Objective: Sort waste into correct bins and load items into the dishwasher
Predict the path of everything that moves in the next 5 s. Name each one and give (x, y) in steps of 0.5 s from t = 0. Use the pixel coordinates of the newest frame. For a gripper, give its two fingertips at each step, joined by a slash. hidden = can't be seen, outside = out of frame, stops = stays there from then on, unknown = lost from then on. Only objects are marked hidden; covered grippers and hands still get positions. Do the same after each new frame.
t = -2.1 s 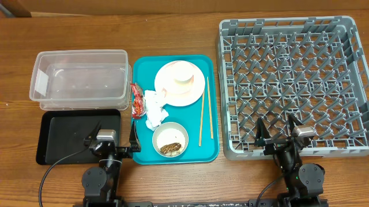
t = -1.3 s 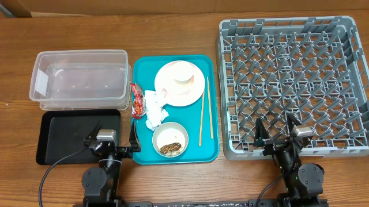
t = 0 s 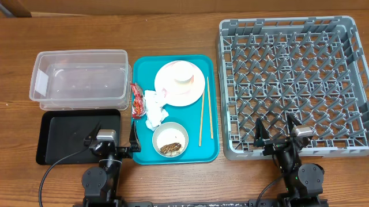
robot's left gripper: (103, 121)/(134, 122) (103, 121)/(134, 122) (105, 122)/(134, 121) (110, 123)/(135, 120) (113, 122)/(137, 121) (97, 111)/(128, 108) (134, 91)/(146, 86) (160, 98)/(173, 98) (155, 94)/(169, 93) (147, 94)/(162, 93) (148, 105)/(165, 103)

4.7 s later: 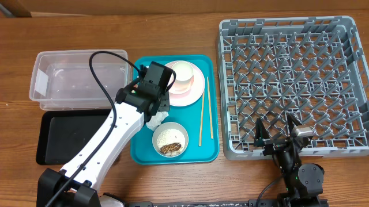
crumpled white napkin: (155, 109) (155, 109) (155, 109) hidden hidden hidden (156, 112) (156, 113) (154, 116) stops
robot's left gripper: (145, 101)/(162, 99) (149, 109)/(166, 107) (150, 111)/(167, 109) (148, 114)/(167, 110) (155, 111)/(160, 110) (157, 112)/(158, 111) (160, 85)/(160, 85) (161, 101)/(161, 101) (157, 113)/(162, 113) (147, 106)/(165, 107) (146, 107)/(168, 112)

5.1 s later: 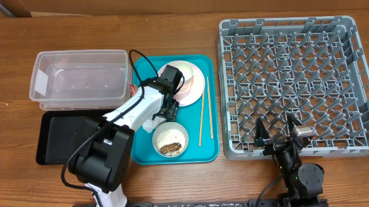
crumpled white napkin: (153, 117) (152, 113) (152, 99) (138, 87) (109, 81) (100, 84) (94, 86) (90, 84) stops
red foil wrapper: (137, 101) (137, 101) hidden (153, 109) stops
robot's left gripper: (147, 107)/(168, 113) (157, 111)/(157, 111) (160, 81)/(160, 81) (151, 75)/(151, 75) (110, 67)/(110, 67) (97, 69)/(97, 69) (87, 74)/(89, 73) (76, 77)/(99, 71) (122, 84)/(128, 83) (143, 94)/(148, 93) (146, 111)/(163, 108)

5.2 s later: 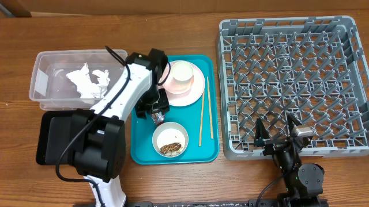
red foil wrapper: (153, 109) (153, 110) (152, 112) (156, 95) (124, 75) (97, 74) (107, 82) (110, 81) (113, 80) stops
robot's left gripper: (147, 119)/(162, 115) (152, 120)/(162, 117) (157, 120)/(157, 119) (159, 96)/(159, 96) (119, 75)/(119, 75) (96, 72)/(96, 71) (95, 77)/(103, 70) (129, 83)/(136, 79) (184, 116)/(194, 116) (188, 137)/(199, 138) (186, 140)/(195, 141)

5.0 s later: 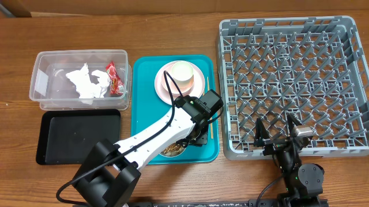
red foil wrapper: (115, 79) (115, 79) (115, 79) (115, 79) (115, 79) (115, 79) (115, 79) (115, 79) (116, 71) stops
small grey bowl: (170, 139) (170, 139) (170, 139) (167, 137) (157, 128) (132, 120) (99, 111) (97, 114) (101, 108) (95, 113) (88, 118)
white rice: (170, 140) (170, 140) (170, 140) (167, 138) (157, 130) (132, 122) (98, 114) (95, 125) (96, 126) (94, 131) (92, 135)
brown food scrap: (170, 148) (170, 148) (170, 148) (167, 146) (157, 138) (131, 129) (97, 119) (96, 122) (98, 118) (88, 131) (79, 144)
robot's left gripper: (186, 140)/(195, 141) (185, 139)/(191, 140) (185, 137)/(190, 138) (186, 139)/(186, 139) (178, 133)/(178, 133) (144, 114)/(144, 114) (106, 102)/(107, 102) (101, 107)/(101, 107) (103, 101)/(103, 101) (102, 99)/(102, 99) (86, 110)/(86, 110)

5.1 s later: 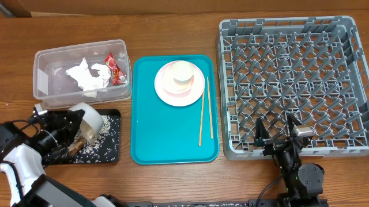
small grey bowl: (87, 119) (85, 114) (87, 112) (83, 112) (83, 113) (117, 98) (152, 109) (162, 114) (166, 117) stops
robot's left gripper: (84, 111)/(84, 111) (81, 109)/(81, 109) (83, 109)/(83, 109) (76, 109)/(76, 109) (77, 111)/(77, 111) (116, 91)/(116, 91) (171, 109)/(171, 109) (179, 119)/(180, 119) (170, 109)/(185, 110) (154, 78)/(184, 79) (107, 59)/(139, 50)

